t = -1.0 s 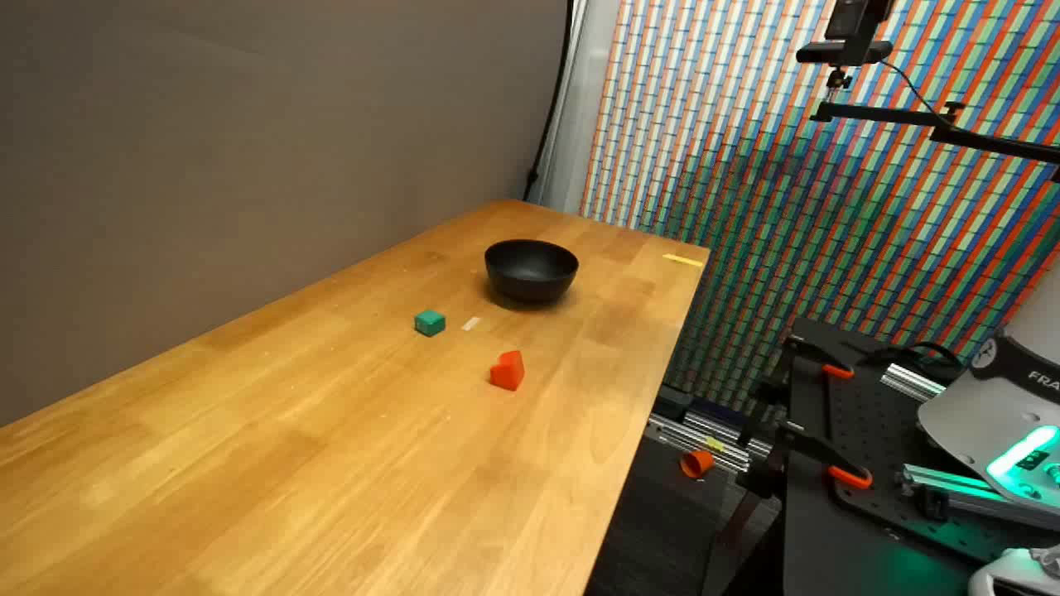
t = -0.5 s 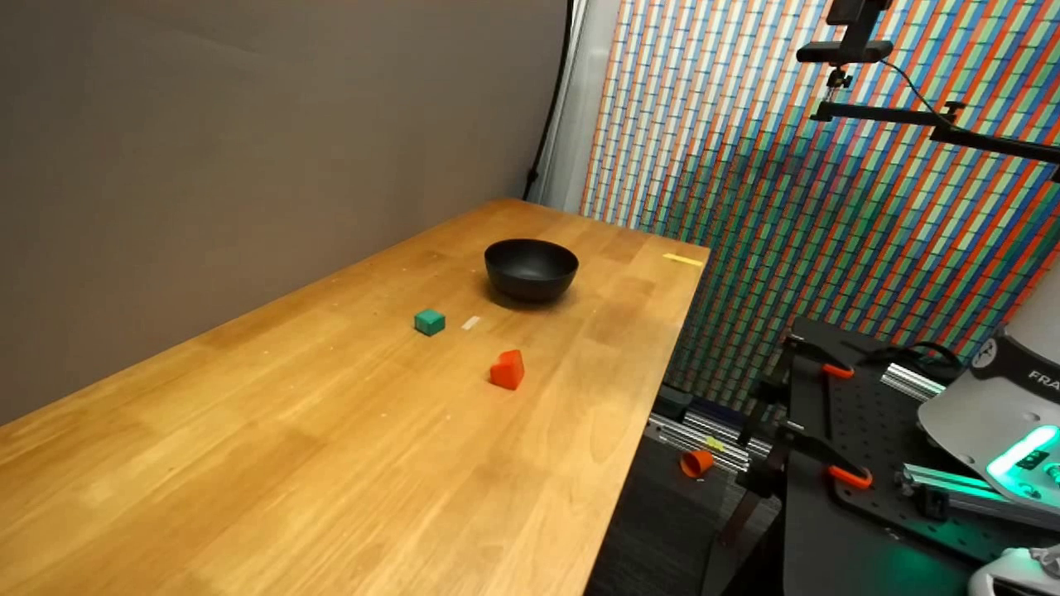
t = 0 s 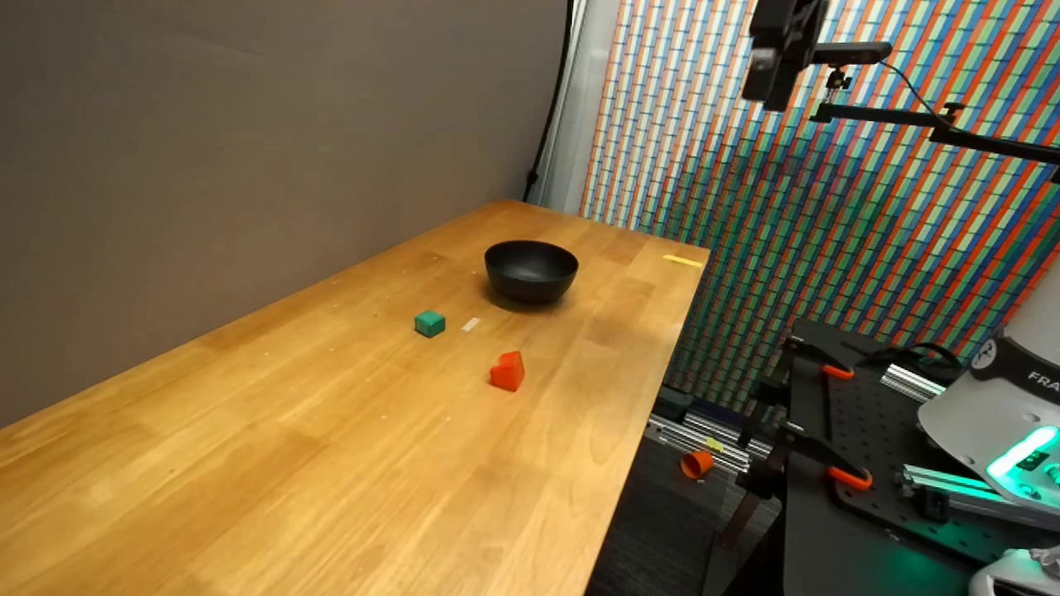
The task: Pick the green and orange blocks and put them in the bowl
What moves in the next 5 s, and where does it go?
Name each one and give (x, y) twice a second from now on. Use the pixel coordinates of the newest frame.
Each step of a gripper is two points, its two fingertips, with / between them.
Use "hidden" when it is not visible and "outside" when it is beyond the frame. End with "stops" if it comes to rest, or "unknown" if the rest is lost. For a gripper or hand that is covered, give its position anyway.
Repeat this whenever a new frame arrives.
orange block: (507, 371) (507, 371) (507, 371) (507, 371) (507, 371) (507, 371) (511, 367) (529, 340) (535, 270) (534, 251) (532, 270)
gripper: (774, 108)/(755, 99) (658, 201)/(637, 211) (598, 274)/(579, 299) (571, 308)/(551, 336) (550, 330)/(527, 359) (531, 347)/(507, 379) (518, 343)/(497, 375) (533, 344)/(518, 361) (539, 252)/(523, 265) (545, 226)/(521, 242) (519, 267)/(482, 289)

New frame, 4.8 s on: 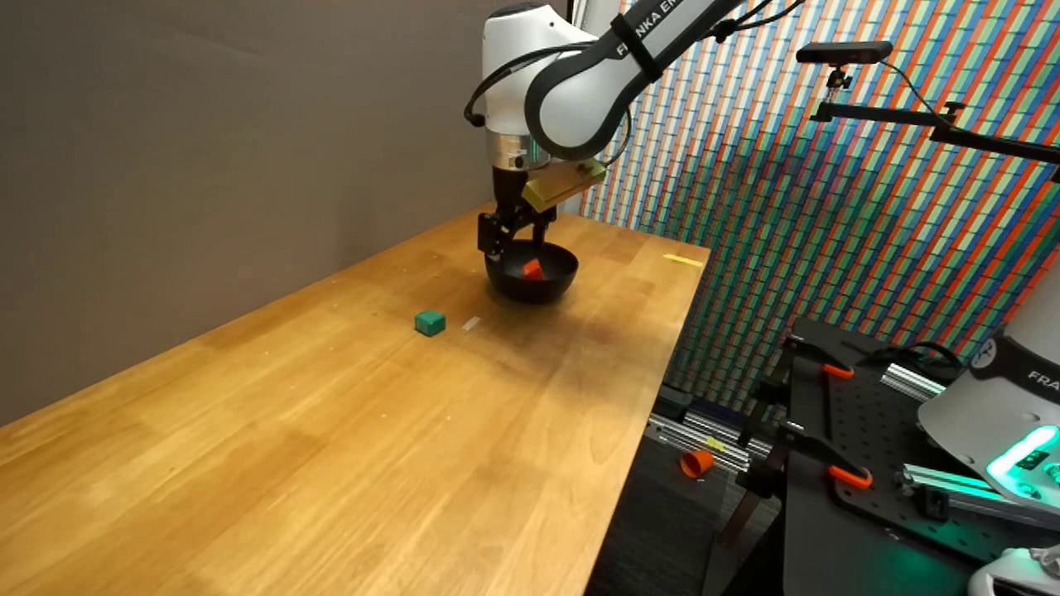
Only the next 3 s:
green block: (429, 323) (429, 323) (429, 323) (429, 322) (436, 316) (477, 264) (502, 233)
gripper: (537, 245)/(503, 267) (493, 287)/(454, 309) (460, 299)/(424, 324) (443, 306)/(416, 326) (442, 314)/(430, 325) (458, 250)/(446, 262) (538, 229)/(524, 241)

